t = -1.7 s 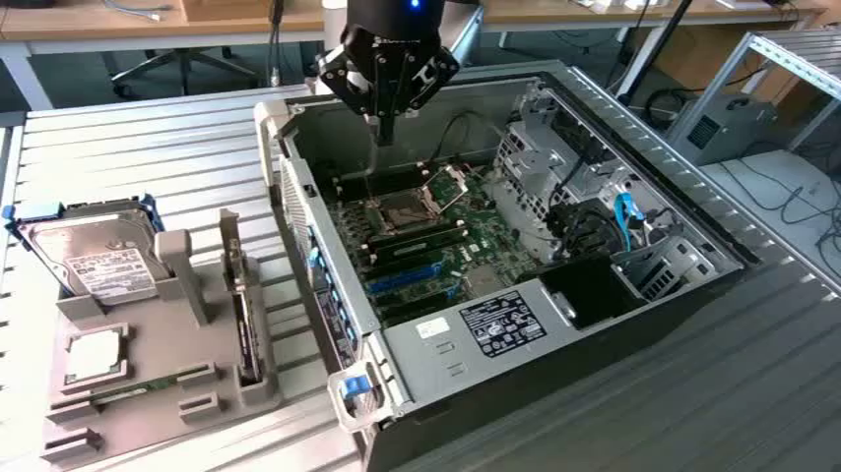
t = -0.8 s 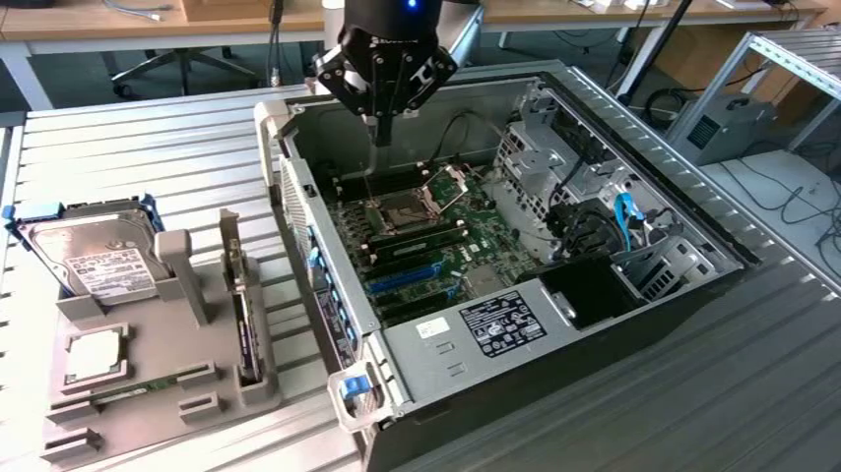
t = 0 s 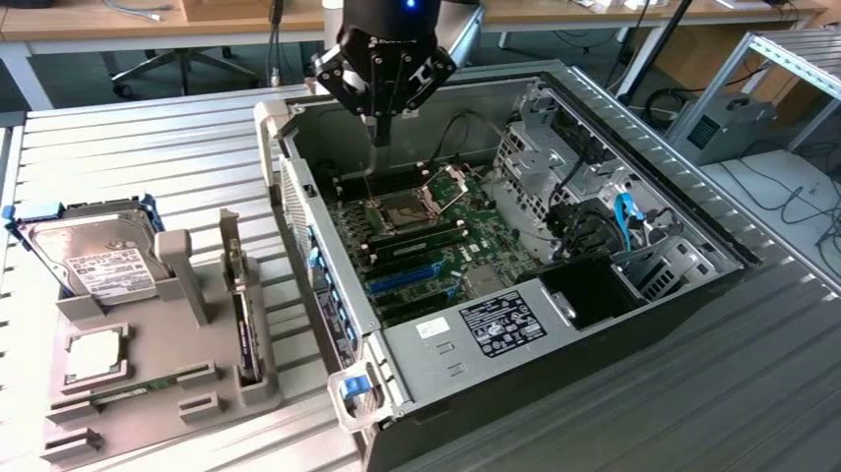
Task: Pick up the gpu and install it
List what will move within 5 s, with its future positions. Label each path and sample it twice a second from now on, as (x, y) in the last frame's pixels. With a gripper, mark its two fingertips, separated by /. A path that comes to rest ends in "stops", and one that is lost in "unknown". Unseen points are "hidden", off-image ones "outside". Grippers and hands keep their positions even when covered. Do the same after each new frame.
gripper: (380, 139)/(379, 139) (378, 139)/(378, 140) (376, 140)/(375, 140) (372, 141)/(371, 141) (369, 141)/(369, 141) (366, 142)/(366, 142) (364, 142)/(363, 142) (362, 142)/(361, 142) stops

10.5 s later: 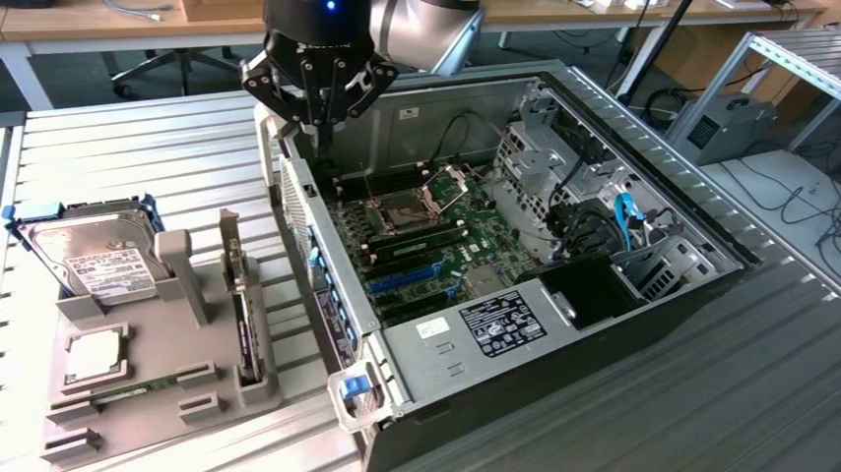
gripper: (325, 149)/(324, 149) (323, 149)/(323, 149) (322, 149)/(321, 150) (320, 150)/(320, 150) (319, 150)/(318, 150) (316, 150)/(315, 151) (314, 151)/(314, 151) (312, 151)/(312, 151) stops

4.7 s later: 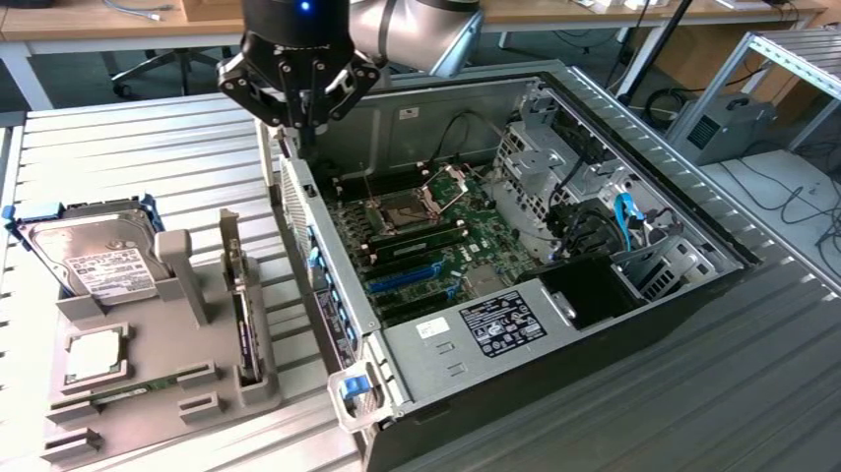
gripper: (308, 152)/(307, 152) (305, 152)/(305, 152) (304, 153)/(303, 153) (302, 153)/(302, 153) (300, 153)/(299, 153) (298, 154)/(297, 154) (295, 154)/(294, 154) (292, 155)/(292, 155) (291, 155)/(290, 155) stops

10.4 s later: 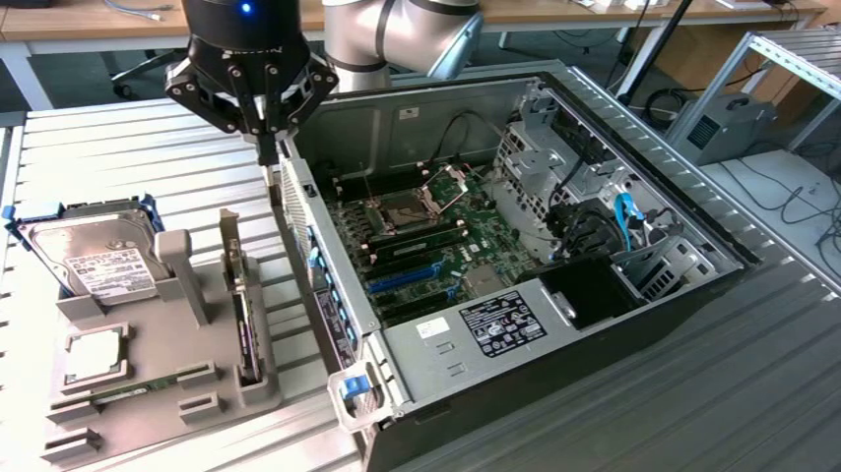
gripper: (269, 159)/(268, 159) (267, 159)/(267, 159) (265, 160)/(265, 160) (261, 160)/(261, 160) (257, 161)/(256, 161) (254, 161)/(254, 162) (253, 162)/(253, 162) (252, 162)/(251, 162) (249, 163)/(248, 163) (245, 163)/(244, 163) (240, 164)/(240, 164)

